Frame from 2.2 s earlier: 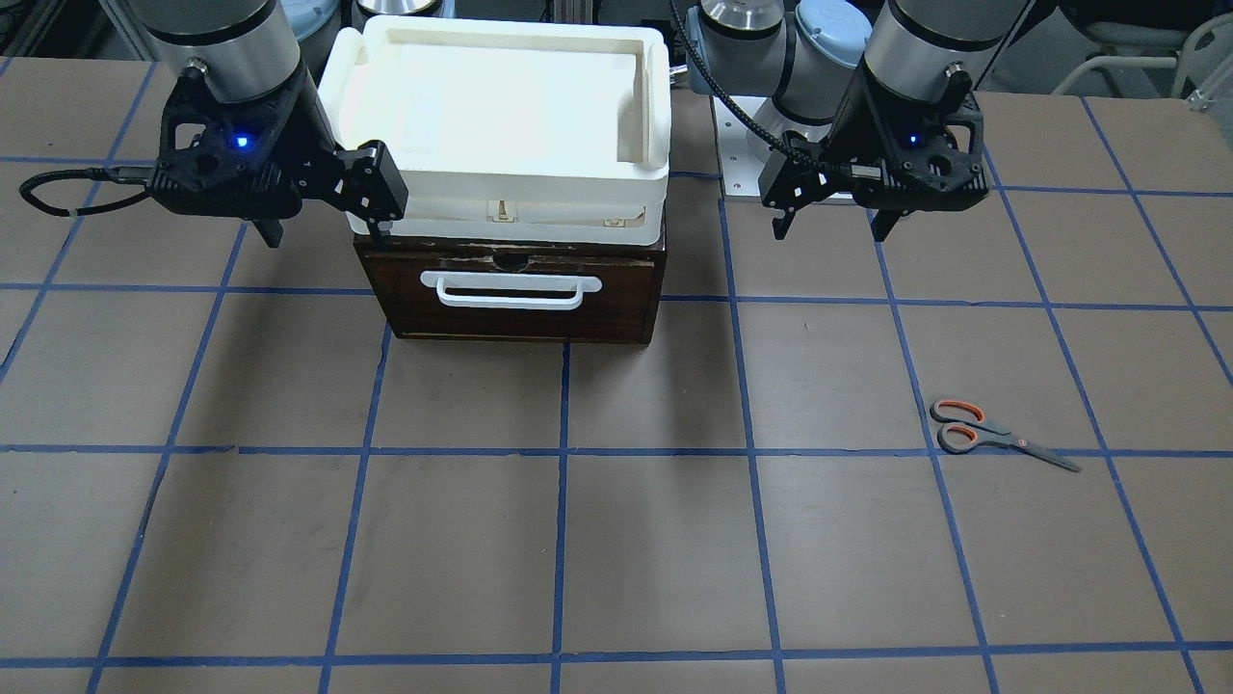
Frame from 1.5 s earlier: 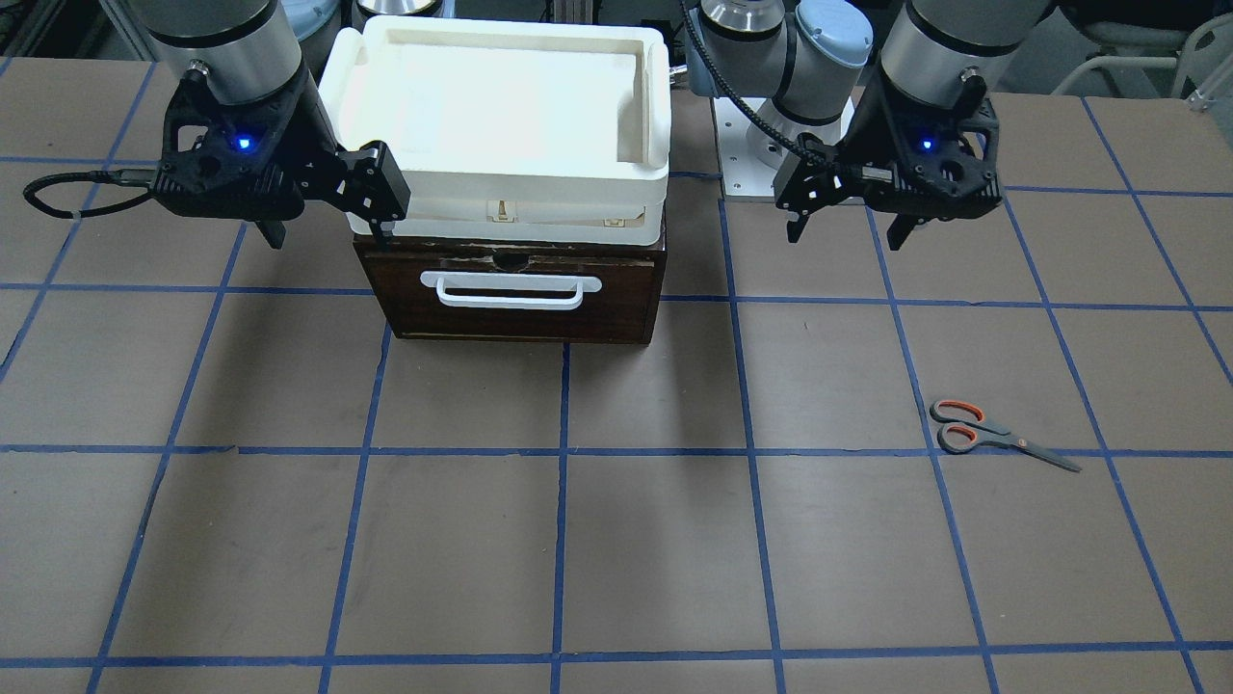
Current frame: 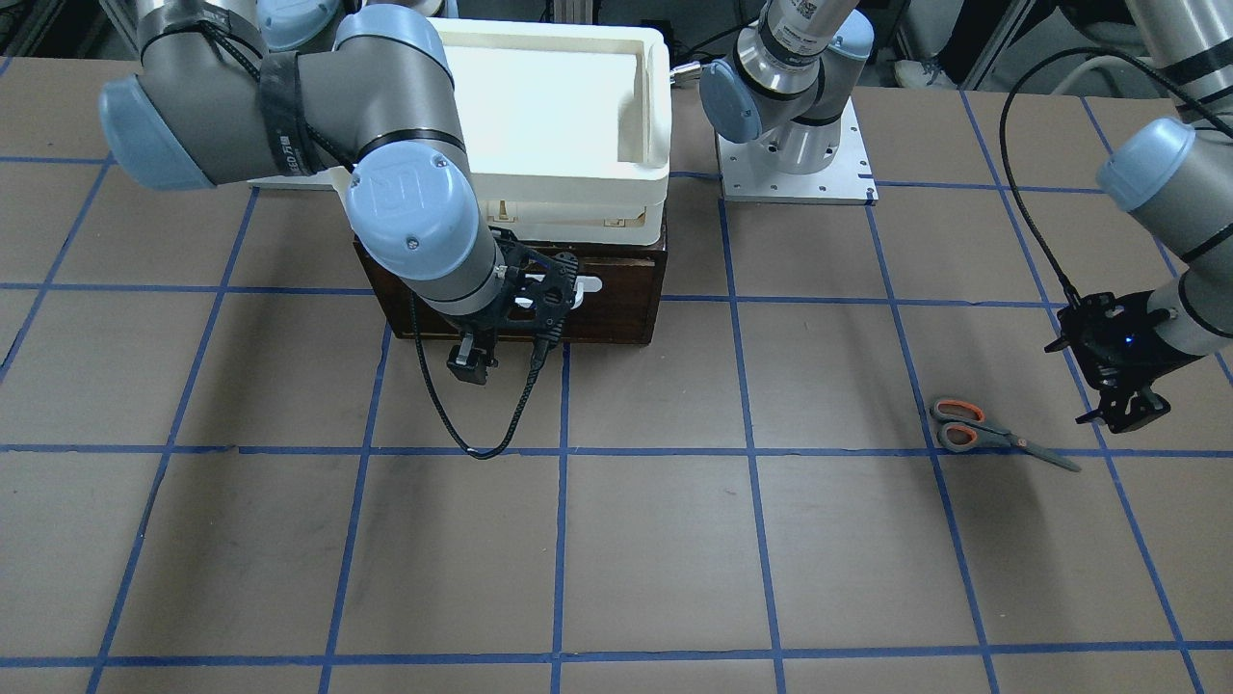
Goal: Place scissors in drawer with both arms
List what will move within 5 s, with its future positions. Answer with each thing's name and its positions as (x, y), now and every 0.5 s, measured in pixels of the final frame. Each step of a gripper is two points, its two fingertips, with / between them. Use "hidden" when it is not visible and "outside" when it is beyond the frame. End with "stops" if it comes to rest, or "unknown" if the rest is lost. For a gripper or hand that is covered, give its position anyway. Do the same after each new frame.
orange-handled scissors: (992, 434) (992, 434) (992, 434) (992, 434) (992, 434) (992, 434) (992, 434) (992, 434) (995, 433) (1001, 430) (1023, 428)
wooden drawer with white handle: (512, 283) (512, 283) (512, 285) (511, 290) (511, 294) (511, 298) (510, 305) (508, 316) (506, 326) (505, 334) (505, 341)
robot's left gripper: (1078, 415)/(1048, 350) (1042, 439)/(1029, 376) (1027, 450)/(1023, 390) (1010, 451)/(1008, 394) (1002, 454)/(1000, 403) (992, 456)/(992, 409) (994, 454)/(994, 409) (993, 452)/(994, 412) (994, 444)/(995, 421) (1001, 443)/(1001, 423) (1022, 443)/(1022, 423)
robot's right gripper: (505, 279)/(483, 351) (500, 284)/(502, 357) (502, 287)/(506, 353) (504, 296)/(508, 358) (500, 313)/(504, 371) (502, 335)/(506, 393) (503, 358)/(507, 414) (501, 383)/(506, 438) (495, 404)/(500, 459) (496, 417)/(501, 472) (497, 427)/(503, 481)

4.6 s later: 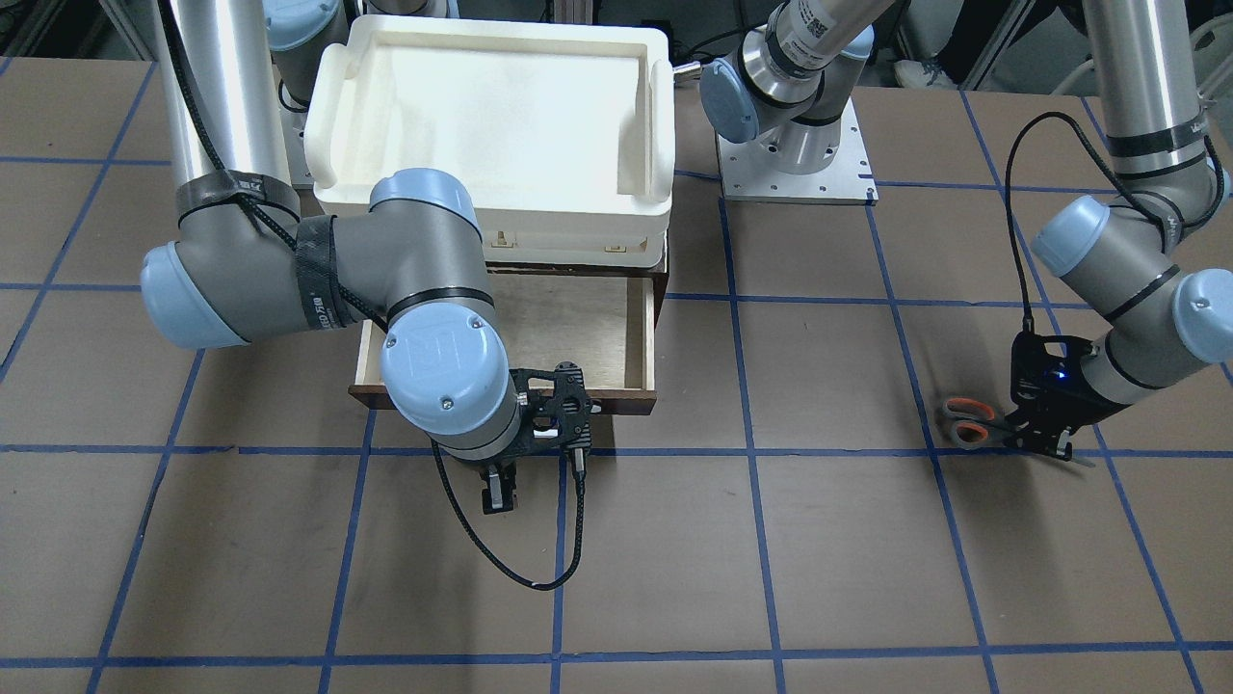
orange-handled scissors: (1002, 430) (1027, 427) (1054, 421) (1081, 415) (1030, 397) (974, 379) (890, 372) (781, 358) (682, 347) (603, 346) (553, 343)
robot's left gripper: (1005, 443)/(1005, 424) (1027, 444)/(1026, 423) (1055, 446)/(1054, 426) (1086, 434)/(1084, 412) (1051, 414)/(1049, 391) (984, 395)/(981, 369) (916, 387)/(910, 360) (793, 371)/(788, 344) (676, 346)/(673, 320) (605, 352)/(602, 327) (559, 348)/(556, 323)
robot's right gripper: (496, 419)/(502, 474) (497, 429)/(503, 482) (492, 438)/(499, 490) (493, 449)/(499, 498) (493, 443)/(494, 504) (482, 403)/(466, 487) (433, 330)/(381, 408) (388, 250)/(295, 301) (404, 237)/(301, 243) (422, 235)/(325, 227) (416, 227)/(319, 216)

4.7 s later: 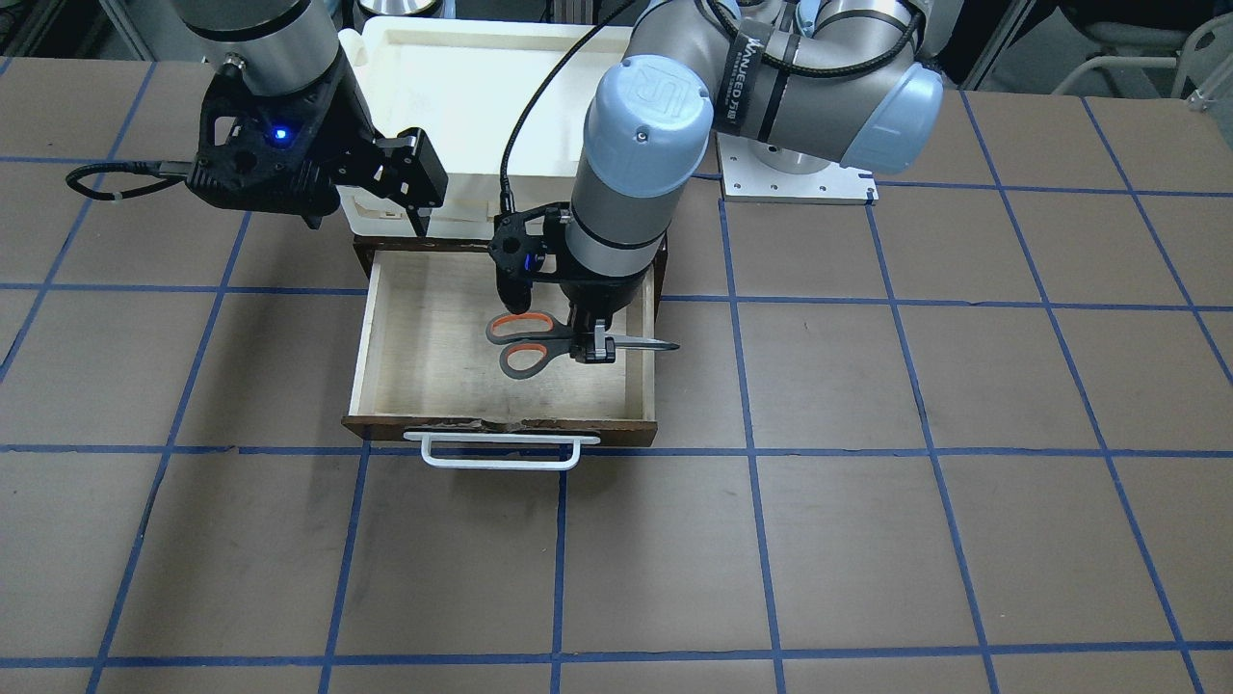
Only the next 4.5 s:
orange-handled scissors: (566, 345) (542, 342) (518, 338) stops
robot's left gripper: (581, 352)/(578, 327) (539, 340)/(537, 315) (524, 341)/(524, 317) (518, 338)/(518, 315) (513, 352)/(514, 301) (546, 366)/(540, 303) (672, 388)/(638, 321) (831, 364)/(753, 311) (901, 313)/(809, 291) (920, 252)/(825, 244)
robot's right gripper: (420, 229)/(323, 221) (410, 228)/(312, 216) (398, 231)/(299, 217) (400, 236)/(301, 223) (402, 249)/(302, 238) (402, 253)/(303, 242) stops

